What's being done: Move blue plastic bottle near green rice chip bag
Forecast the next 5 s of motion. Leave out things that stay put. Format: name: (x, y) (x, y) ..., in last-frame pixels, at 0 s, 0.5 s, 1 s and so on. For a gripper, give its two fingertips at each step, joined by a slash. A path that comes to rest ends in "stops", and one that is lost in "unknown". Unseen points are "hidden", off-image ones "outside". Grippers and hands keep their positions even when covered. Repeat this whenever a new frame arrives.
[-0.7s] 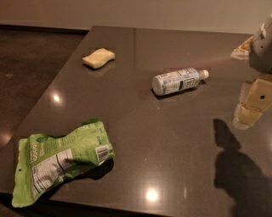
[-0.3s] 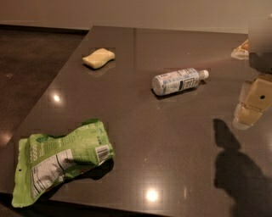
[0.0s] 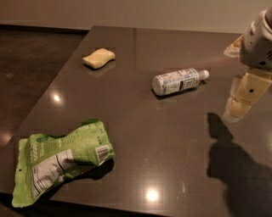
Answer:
plastic bottle with blue and white label: (179, 81) (179, 81) (179, 81) (179, 81) (179, 81) (179, 81) (176, 80) (170, 83) (162, 95) (154, 106) (148, 114)
robot gripper: (225, 53)/(230, 119) (205, 48)/(209, 103) (192, 48)/(197, 96) (183, 52)/(190, 93) (176, 60)/(185, 94) (177, 70)/(183, 88) (174, 69)/(180, 86) (168, 71)/(176, 90) (160, 82)/(171, 103) (152, 93)/(164, 115) (146, 101)/(158, 124)

